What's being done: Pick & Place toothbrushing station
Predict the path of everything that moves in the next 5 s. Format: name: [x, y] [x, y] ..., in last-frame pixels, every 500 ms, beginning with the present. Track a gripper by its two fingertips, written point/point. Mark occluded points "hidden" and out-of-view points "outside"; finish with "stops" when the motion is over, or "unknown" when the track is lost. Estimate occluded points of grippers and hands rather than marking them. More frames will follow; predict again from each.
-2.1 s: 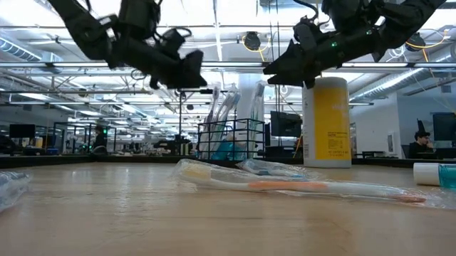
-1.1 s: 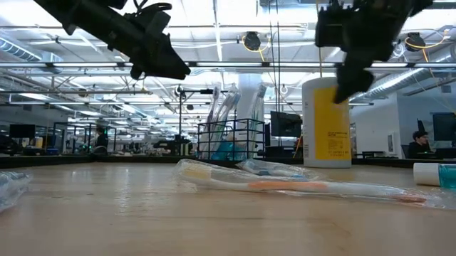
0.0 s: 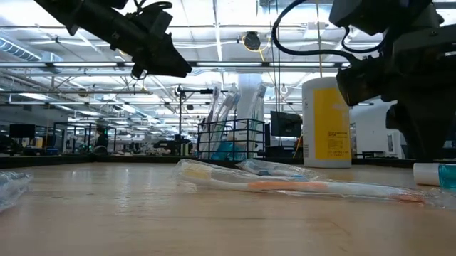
small blue mouthwash bottle: [443, 176] [443, 176] [440, 177] [437, 179] [437, 179] [438, 179] [438, 178] [425, 143] [294, 101] [272, 96] [270, 96]
robot's left gripper: [188, 75]/[192, 70] [188, 74]/[193, 69] [189, 74]/[193, 68] [187, 74]/[192, 67] [187, 73]/[192, 66] [187, 73]/[192, 66] [187, 73]/[192, 66] [189, 70]/[193, 63] [205, 55]/[207, 44] [254, 68]/[257, 55] [256, 82]/[261, 72]
robot's right gripper: [436, 151]/[430, 163] [426, 172]/[419, 180] [382, 157]/[381, 161] [360, 98]/[356, 104] outside/[436, 146] outside/[443, 184] outside/[454, 198] [454, 153]/[417, 156] [304, 106]/[290, 101] [279, 101]/[270, 94] [279, 100]/[269, 94]

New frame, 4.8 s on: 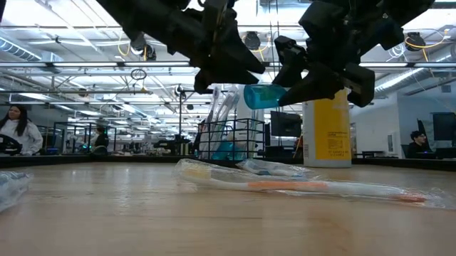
small blue mouthwash bottle: [271, 96] [270, 95] [268, 93] [262, 97] [262, 95] [252, 81] [226, 46] [210, 22] [214, 18] [218, 14] [219, 13]
robot's left gripper: [258, 80]/[263, 70] [256, 84]/[261, 73] [260, 98]/[269, 79] [262, 107]/[269, 95] [263, 104]/[267, 97] [257, 95]/[260, 89] [219, 38]/[221, 33] [212, 34]/[213, 28] [225, 16]/[224, 8] stops
robot's right gripper: [279, 100]/[269, 94] [278, 100]/[269, 93] [277, 98]/[268, 92] [277, 98]/[268, 92] [276, 97]/[267, 91] [272, 84]/[262, 76] [277, 32]/[273, 31] [266, 15]/[264, 30] outside/[234, 14] outside/[215, 9] outside/[216, 3]

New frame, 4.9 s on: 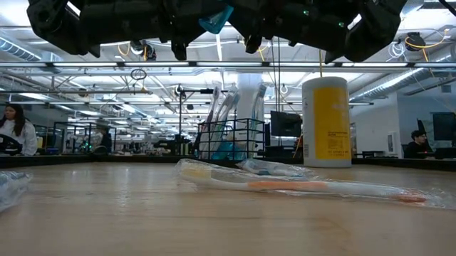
small blue mouthwash bottle: [219, 13] [219, 14] [217, 30] [234, 63] [243, 83] [245, 85] [244, 83] [244, 85] [242, 89] [234, 88] [229, 112]
robot's left gripper: [224, 14]/[224, 6] [225, 17]/[224, 9] [225, 43]/[225, 26] [214, 53]/[216, 37] [239, 55]/[243, 42] [244, 64]/[248, 47] [244, 68]/[248, 54] [245, 66]/[246, 61] [243, 70]/[245, 65] [235, 72]/[239, 71] [229, 97]/[234, 97]
robot's right gripper: outside/[215, 4] outside/[215, 5] [214, 16]/[213, 23] [231, 58]/[229, 63] [236, 74]/[233, 79] [237, 78]/[235, 82] [236, 75]/[234, 80] [236, 77]/[234, 82] [257, 95]/[252, 101] [297, 120]/[290, 124] [296, 125]/[289, 128]

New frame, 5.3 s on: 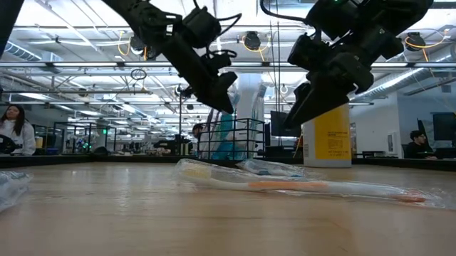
small blue mouthwash bottle: [226, 126] [225, 137] [225, 139] stops
wrapped blue and white toothbrush: [276, 170] [276, 170] [276, 170] [276, 170] [276, 170] [275, 171] [274, 171] [280, 159] [275, 123] [256, 72] [248, 70]
robot's left gripper: [228, 112]/[233, 112] [228, 125]/[232, 124] [228, 124]/[235, 123] [229, 73]/[236, 68] [208, 57]/[216, 53] [198, 59]/[206, 55] [188, 67]/[195, 63] [163, 74]/[170, 73] [154, 48]/[162, 46] stops
robot's right gripper: [293, 122]/[286, 125] [293, 122]/[285, 125] [293, 122]/[285, 125] [289, 118]/[285, 124] [264, 117]/[269, 131] [253, 152]/[262, 163] [251, 169]/[257, 175] [256, 171]/[257, 172] [240, 67]/[240, 67] [242, 19]/[242, 19] [243, 60]/[243, 60]

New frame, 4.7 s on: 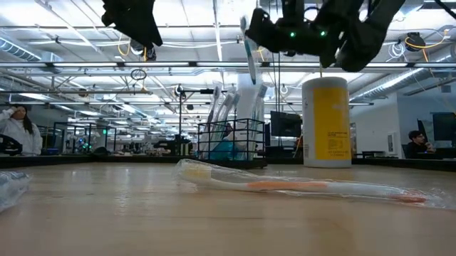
wrapped blue and white toothbrush: [249, 52] [248, 82] [253, 73] [253, 77] [251, 83] [247, 92] [248, 99] [252, 101] [251, 104] [248, 119] [247, 121]
robot's right gripper: [247, 33]/[247, 33] [245, 61]/[245, 61] [252, 52]/[252, 52] [252, 59]/[252, 59] [249, 63]/[249, 63] [245, 67]/[245, 67] [242, 75]/[242, 75] [252, 85]/[252, 85] [253, 80]/[255, 80] [254, 59]/[263, 62] [257, 49]/[263, 52]

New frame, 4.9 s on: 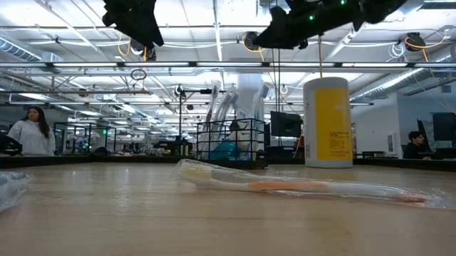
robot's left gripper: [155, 48]/[163, 46] [194, 49]/[205, 43] [223, 73]/[233, 66] [224, 100]/[235, 93] [232, 104]/[243, 97] [233, 102]/[238, 99] [237, 99]/[238, 99] [254, 89]/[254, 89] [254, 82]/[254, 82] [251, 84]/[251, 84] [248, 85]/[248, 85]
robot's right gripper: [255, 43]/[262, 46] [264, 75]/[269, 77] [265, 69]/[271, 72] stops

